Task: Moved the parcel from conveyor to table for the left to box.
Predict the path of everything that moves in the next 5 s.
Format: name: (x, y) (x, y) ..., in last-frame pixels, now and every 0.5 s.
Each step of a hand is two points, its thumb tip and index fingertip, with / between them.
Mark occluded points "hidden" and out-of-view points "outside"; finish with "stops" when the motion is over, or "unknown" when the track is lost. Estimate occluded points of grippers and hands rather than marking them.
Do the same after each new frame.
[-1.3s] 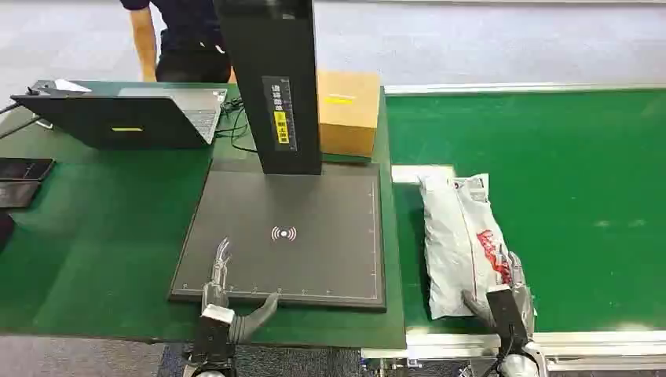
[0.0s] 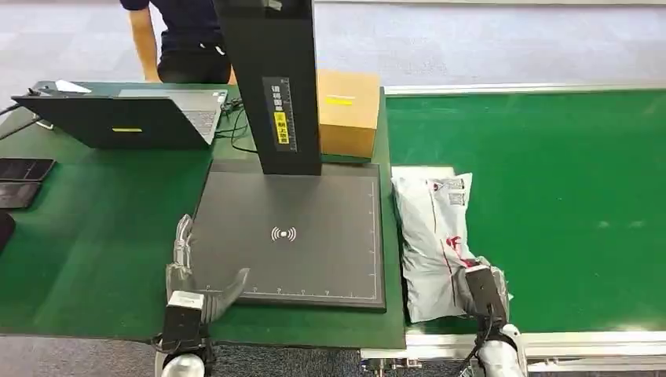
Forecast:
white plastic parcel with red print: (438, 248) (463, 240) (428, 212) (387, 212) (357, 215) (330, 225) (316, 235) stops
left robot hand: (246, 271)/(188, 217) (236, 268)/(173, 215) (222, 275)/(149, 224) (213, 279)/(134, 234) (210, 288)/(129, 246) (212, 295)/(132, 252) (220, 294)/(143, 246) (235, 291)/(167, 237) (267, 282)/(217, 219) (306, 276)/(289, 209) (319, 278)/(329, 222)
right robot hand: (460, 271)/(468, 260) (485, 254)/(495, 245) (457, 231)/(468, 219) (411, 219)/(418, 205) (378, 219)/(382, 205) (348, 234)/(350, 217) (336, 251)/(337, 217) (355, 275)/(371, 214) (394, 304)/(439, 225) (416, 312)/(468, 235) (422, 310)/(474, 236)
person's hand: outside outside outside outside outside outside outside outside outside (177, 69)/(182, 75) (185, 77)/(193, 84)

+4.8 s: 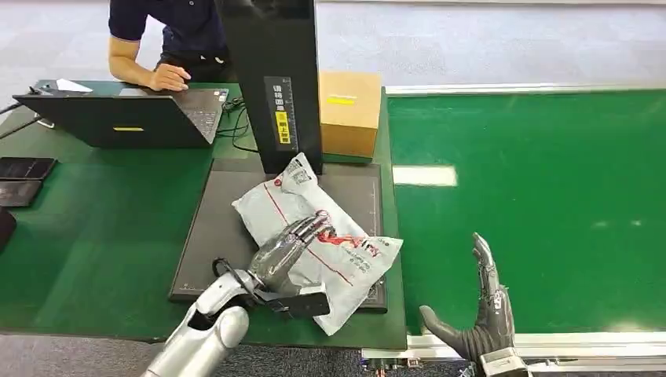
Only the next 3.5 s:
white plastic parcel with red print: (313, 241) (311, 231) (285, 227) (216, 202) (85, 170) (49, 192) (59, 216) (57, 217)
left robot hand: (322, 286)/(330, 225) (316, 265)/(327, 217) (302, 243)/(283, 228) (225, 224)/(221, 194) (80, 177)/(69, 161) (53, 180)/(20, 136) (161, 214)/(113, 151) (248, 240)/(203, 185)
right robot hand: (423, 308)/(476, 234) (421, 311)/(470, 240) (406, 307)/(450, 234) (394, 312)/(434, 238) (381, 307)/(420, 235) (376, 304)/(416, 235) (372, 312)/(409, 240) (364, 300)/(395, 226)
person's hand: (183, 73)/(190, 79) (187, 84)/(197, 92) (186, 83)/(195, 92) stops

